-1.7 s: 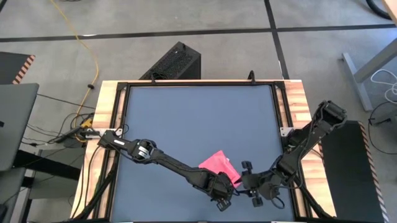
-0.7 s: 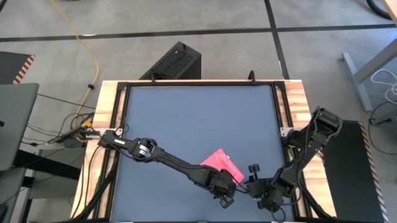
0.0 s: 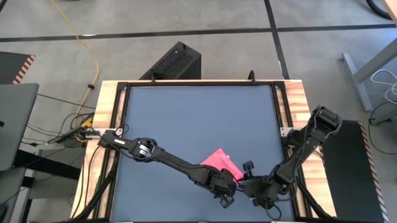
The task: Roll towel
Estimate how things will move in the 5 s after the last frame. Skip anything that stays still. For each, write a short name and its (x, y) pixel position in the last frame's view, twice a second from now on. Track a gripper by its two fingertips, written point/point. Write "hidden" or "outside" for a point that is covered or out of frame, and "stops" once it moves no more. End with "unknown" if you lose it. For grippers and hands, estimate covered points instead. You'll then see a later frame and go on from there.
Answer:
robot's left gripper: (224, 191)/(224, 191) (225, 191)/(225, 191) (225, 192)/(225, 192) (226, 192)/(226, 192) (226, 193)/(226, 193) (228, 193)/(229, 195) (227, 195)/(230, 200) (229, 200)/(231, 205) (226, 196)/(229, 200) (218, 186)/(221, 190) (204, 179)/(206, 183)

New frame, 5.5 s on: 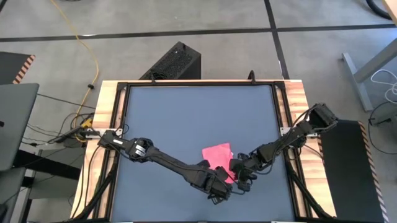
pink towel: (220, 164) (220, 164) (220, 164) (220, 164) (220, 164) (219, 166) (219, 167) (219, 169) (220, 171) (222, 173) (221, 174)
robot's left gripper: (214, 180)/(216, 184) (222, 185)/(223, 191) (214, 181)/(216, 186) (218, 183)/(219, 188) (212, 181)/(213, 186) (214, 185)/(214, 185) (216, 187)/(216, 187) (219, 191)/(219, 191) (222, 195)/(222, 195) (225, 197)/(225, 197) (226, 199)/(226, 199)
robot's right gripper: (236, 180)/(236, 179) (236, 179)/(236, 178) (236, 179)/(236, 178) (236, 179)/(236, 178) (236, 179)/(236, 178) (236, 179)/(237, 178) (237, 180)/(237, 176) (239, 175)/(239, 169) (244, 184)/(242, 178) (246, 192)/(244, 186) (240, 185)/(238, 179)

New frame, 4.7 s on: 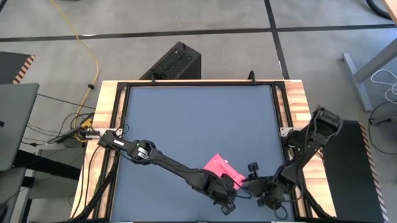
pink towel: (222, 174) (221, 175) (220, 175) (220, 175) (223, 177) (225, 179) stops
robot's left gripper: (226, 198)/(226, 198) (226, 199)/(226, 199) (226, 200)/(226, 200) (225, 200)/(225, 200) (225, 201)/(225, 201) (224, 201)/(224, 201) (226, 202)/(226, 202) (222, 205)/(222, 205) (220, 206)/(220, 206) (220, 204)/(220, 204) (221, 202)/(221, 202)
robot's right gripper: (243, 188)/(242, 182) (239, 185)/(238, 179) (237, 180)/(236, 176) (241, 184)/(241, 184) (244, 184)/(244, 184) (246, 187)/(246, 187) (245, 186)/(245, 185) (242, 182)/(241, 181) (240, 177)/(240, 176) (232, 183)/(232, 181) (243, 196)/(241, 193)

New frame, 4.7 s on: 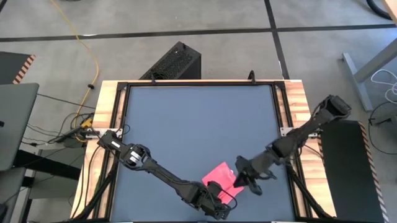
pink towel: (223, 183) (224, 180) (224, 176) (225, 171) stops
robot's left gripper: (221, 202)/(221, 202) (221, 201)/(221, 201) (217, 191)/(217, 191) (218, 187)/(218, 187) (218, 187)/(218, 187) (217, 187)/(217, 187) (218, 185)/(218, 185) (219, 190)/(221, 193) (223, 188)/(226, 195) (230, 187)/(233, 195) (221, 181)/(224, 188)
robot's right gripper: (235, 189)/(234, 186) (242, 193)/(241, 190) (239, 193)/(239, 190) (237, 191)/(237, 188) (237, 186)/(235, 179) stops

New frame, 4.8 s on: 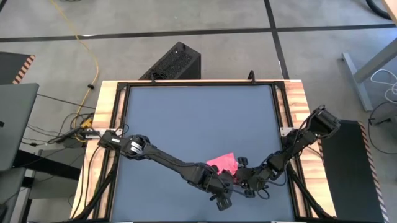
pink towel: (223, 170) (223, 171) (223, 171) (223, 171) (228, 178) (231, 182) (233, 182) (233, 180) (231, 177) (228, 175) (227, 173)
robot's left gripper: (226, 186)/(229, 194) (219, 183)/(222, 190) (214, 185)/(217, 190) (213, 186)/(213, 186) (217, 192)/(217, 192) (219, 195)/(219, 195) (222, 194)/(222, 194) (223, 191)/(223, 191) (222, 189)/(222, 189) (214, 185)/(214, 185) (216, 179)/(216, 179)
robot's right gripper: (234, 185)/(233, 178) (234, 185)/(233, 179) (234, 185)/(233, 179) (235, 181)/(235, 177) (240, 190)/(240, 189) (245, 190)/(245, 190) (245, 190)/(245, 190) (246, 187)/(247, 186) (246, 184)/(246, 183) (245, 183)/(245, 180) (242, 189)/(241, 185)

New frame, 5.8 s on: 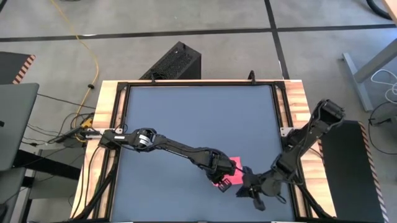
robot's left gripper: (217, 179)/(217, 179) (217, 177)/(217, 177) (217, 177)/(217, 177) (217, 178)/(217, 178) (218, 179)/(218, 179) (219, 176)/(219, 176) (221, 175)/(221, 176) (222, 173)/(222, 173) (219, 179)/(222, 184) (225, 177)/(226, 186) (224, 175)/(223, 184)
robot's right gripper: (238, 198)/(237, 195) (239, 198)/(238, 196) (238, 205)/(237, 203) (239, 204)/(235, 192) (238, 183)/(236, 173) (237, 181)/(235, 173) (237, 171)/(236, 168) (237, 173)/(237, 171) stops

